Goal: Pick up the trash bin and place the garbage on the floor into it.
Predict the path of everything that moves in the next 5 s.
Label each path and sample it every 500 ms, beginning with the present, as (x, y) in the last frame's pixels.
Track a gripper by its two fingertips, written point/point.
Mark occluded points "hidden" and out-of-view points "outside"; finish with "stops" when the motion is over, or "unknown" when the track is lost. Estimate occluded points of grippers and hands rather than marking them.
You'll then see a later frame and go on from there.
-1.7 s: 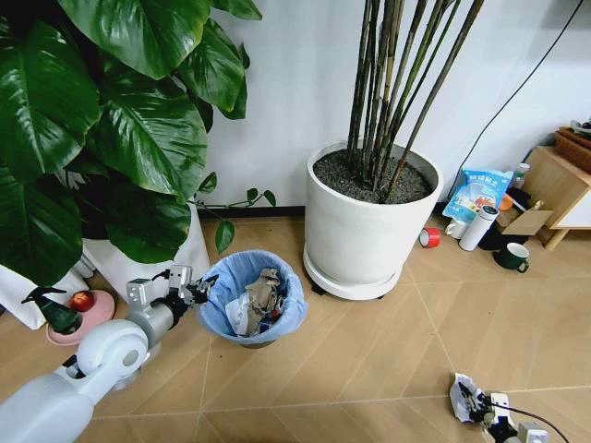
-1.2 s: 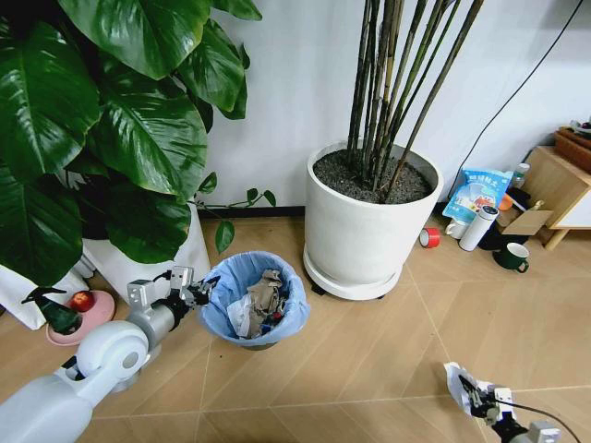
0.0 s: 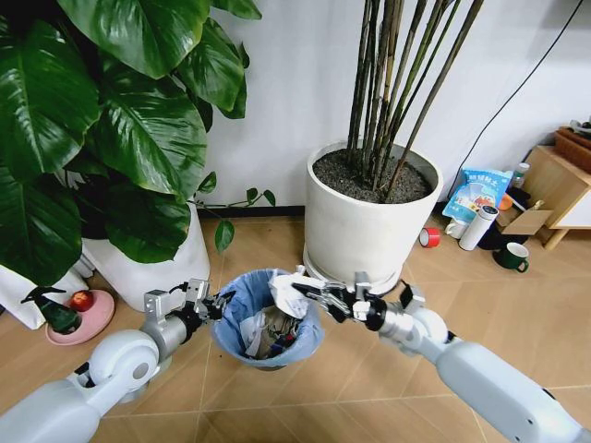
trash bin with blue liner: (267, 320) (268, 318) (266, 314) (264, 312) (254, 316) (236, 321) (218, 321) (200, 319) (195, 315) (196, 312) (196, 309)
crumpled white paper: (294, 293) (284, 299) (279, 309) (265, 318) (248, 327) (229, 333) (212, 334) (194, 334) (189, 331) (191, 328) (191, 324)
robot's left gripper: (232, 293)/(232, 293) (233, 291)/(234, 291) (231, 287)/(232, 287) (229, 286)/(230, 286) (221, 291)/(221, 291) (200, 300)/(200, 300) (181, 296)/(182, 296) (158, 301)/(159, 301) (152, 299)/(153, 299) (154, 297)/(155, 297) (154, 294)/(154, 294)
robot's right gripper: (298, 287)/(298, 287) (279, 298)/(279, 298) (281, 295)/(279, 301) (294, 288)/(289, 311) (326, 266)/(314, 289) (428, 267)/(404, 280) (492, 305)/(456, 309) (491, 317)/(456, 318) (488, 319)/(453, 320) (490, 315)/(455, 317) (488, 313)/(454, 315)

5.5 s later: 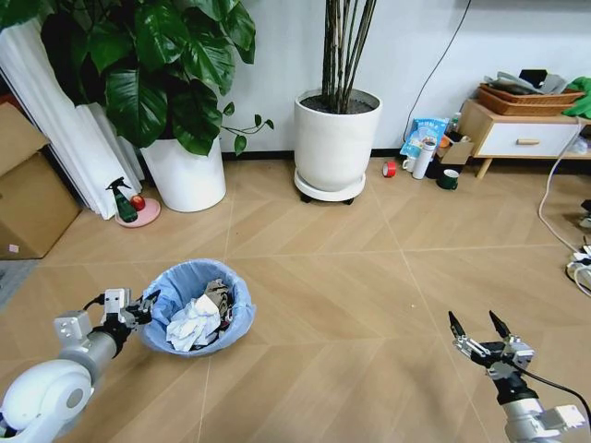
trash bin with blue liner: (198, 308) (197, 306) (193, 305) (190, 303) (191, 304) (193, 304) (192, 305) (171, 311) (165, 308) stops
crumpled white paper: (193, 323) (192, 321) (190, 319) (187, 317) (189, 319) (189, 318) (188, 319) (170, 318) (167, 309) stops
robot's left gripper: (156, 293)/(157, 293) (154, 292)/(154, 292) (152, 290)/(153, 290) (148, 288)/(149, 288) (149, 290)/(149, 290) (151, 290)/(151, 290) (150, 292)/(150, 292) (132, 298)/(132, 298) (122, 295)/(129, 293) (93, 296)/(120, 288) (116, 265)/(152, 256)
robot's right gripper: (487, 313)/(453, 315) (484, 313)/(450, 316) (484, 313)/(450, 316) (483, 312)/(449, 314) (483, 312)/(449, 314) (482, 313)/(449, 316) (481, 313)/(448, 316) (481, 317)/(448, 321) (493, 316)/(456, 318) (493, 315)/(456, 317) (490, 278)/(454, 275)

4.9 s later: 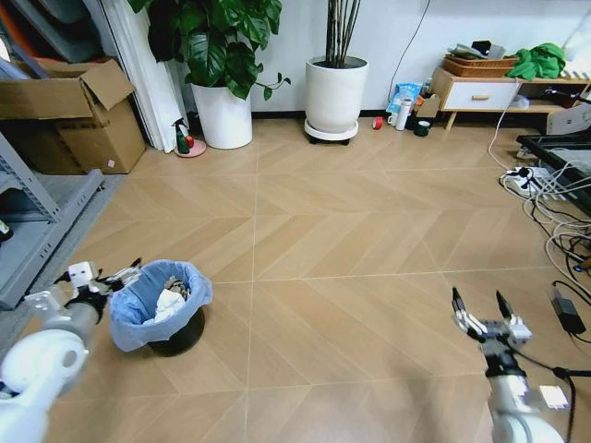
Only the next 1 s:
robot's left gripper: (103, 271)/(138, 260) (163, 276)/(196, 270) (164, 277)/(197, 272)
robot's right gripper: (494, 292)/(457, 290) (418, 261)/(390, 259) (395, 248)/(369, 246)

